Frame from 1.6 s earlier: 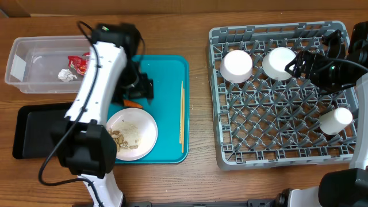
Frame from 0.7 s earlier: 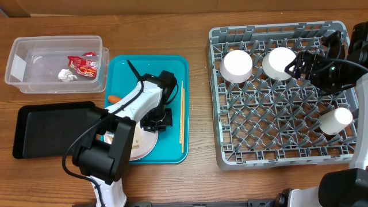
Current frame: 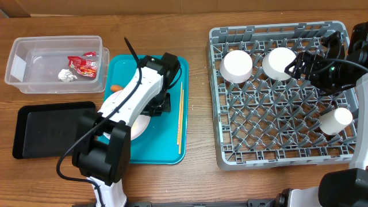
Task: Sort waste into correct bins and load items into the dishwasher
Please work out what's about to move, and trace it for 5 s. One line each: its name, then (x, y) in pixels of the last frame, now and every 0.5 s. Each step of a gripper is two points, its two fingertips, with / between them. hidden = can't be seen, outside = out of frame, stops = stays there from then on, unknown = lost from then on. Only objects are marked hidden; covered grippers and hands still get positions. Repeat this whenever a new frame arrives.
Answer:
pale pink plate: (124, 116) (106, 116) (88, 117) (84, 112) (84, 108) (74, 109) (70, 103) (75, 103) (101, 96) (153, 92) (163, 101)
rice and peanut scraps: (117, 120) (100, 122) (83, 125) (76, 126) stops
robot's left gripper: (150, 115)/(150, 115) (142, 114)/(142, 114) (113, 106)/(113, 106) (98, 100)/(98, 100) (89, 94)/(89, 94) (76, 97)/(76, 97) (71, 92)/(71, 91) (72, 92)/(72, 92) (101, 88)/(101, 88) (173, 91)/(173, 91) (184, 101)/(184, 101)

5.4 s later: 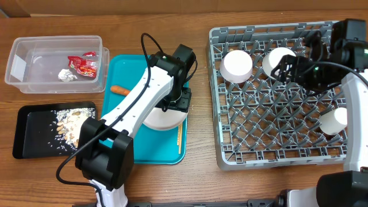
pale pink plate: (164, 106) (162, 109) (162, 109) (162, 109) (163, 109) (198, 96) (284, 60) (351, 37) (333, 57) (316, 55) (325, 57)
robot's left gripper: (166, 107)/(183, 109) (106, 95)/(126, 88) (97, 97)/(119, 86) stops
robot's right gripper: (271, 76)/(298, 83) (210, 80)/(235, 75) (182, 109)/(201, 105) (179, 106)/(190, 104) (185, 107)/(187, 107) (198, 90)/(199, 90) (326, 31)/(326, 31) (367, 63)/(367, 63) (337, 77)/(337, 77) (296, 78)/(310, 82) (325, 62)/(326, 63)

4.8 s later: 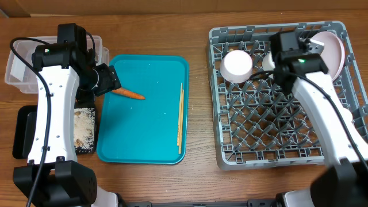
pale pink plate: (325, 56) (324, 59) (323, 59) hidden hidden hidden hidden hidden hidden hidden (301, 63)
orange carrot: (127, 93) (127, 93) (127, 93) (127, 93) (127, 93) (127, 93) (124, 98) (99, 111) (59, 127) (53, 135) (55, 141)
robot's left gripper: (96, 97)/(119, 87) (96, 97)/(119, 87) (96, 98)/(119, 87) (95, 99)/(120, 87) (110, 100)/(136, 85) (117, 102)/(135, 83) (127, 99)/(127, 99) (106, 111)/(108, 110) (52, 129)/(54, 127) (58, 140)/(62, 136) (51, 123)/(63, 108)
robot's right gripper: (294, 74)/(312, 80) outside (336, 62)/(336, 62) (322, 62)/(329, 67) (250, 67)/(266, 66) (241, 74)/(258, 71) (241, 74)/(258, 72) (242, 74)/(260, 72) (242, 74)/(260, 72) (243, 76)/(260, 74) (205, 84)/(223, 78)

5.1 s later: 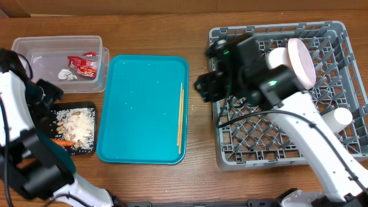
wooden chopstick: (181, 121) (181, 121) (177, 122) (180, 114) (201, 108) (229, 109) stops
wooden chopstick: (179, 113) (178, 113) (167, 113) (165, 114) (164, 113) (164, 113) (164, 113) (171, 107) (216, 68) (226, 87) (220, 103)
robot's left gripper: (50, 116)/(62, 100) (68, 97)/(87, 80) (68, 97)/(87, 80) (68, 98)/(87, 81) (68, 98)/(87, 81) (68, 98)/(87, 81) (68, 98)/(87, 81) (68, 98)/(87, 81) (70, 97)/(89, 80) (72, 96)/(91, 80) (107, 90)/(137, 86)
robot's right gripper: (193, 89)/(211, 82) (165, 126)/(181, 122) (173, 128)/(179, 127) (179, 127)/(179, 127) (220, 89)/(220, 89) (220, 97)/(233, 96) (164, 114)/(174, 110) (170, 124)/(170, 124) (229, 69)/(229, 69) (223, 103)/(226, 103) (244, 68)/(264, 69)

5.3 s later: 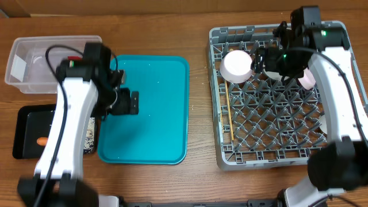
robot's left gripper: (109, 113)/(137, 111) (93, 126)/(126, 124) (92, 127)/(126, 124) (92, 127)/(126, 124) (92, 127)/(126, 125) (92, 127)/(126, 125) (92, 127)/(126, 125) (88, 129)/(122, 126) (92, 119)/(124, 117) (98, 122)/(129, 121) (98, 122)/(129, 121)
robot's right gripper: (252, 69)/(279, 71) (266, 98)/(297, 98) (266, 100)/(298, 100) (266, 93)/(298, 91) (270, 114)/(303, 110) (266, 117)/(298, 114) stops

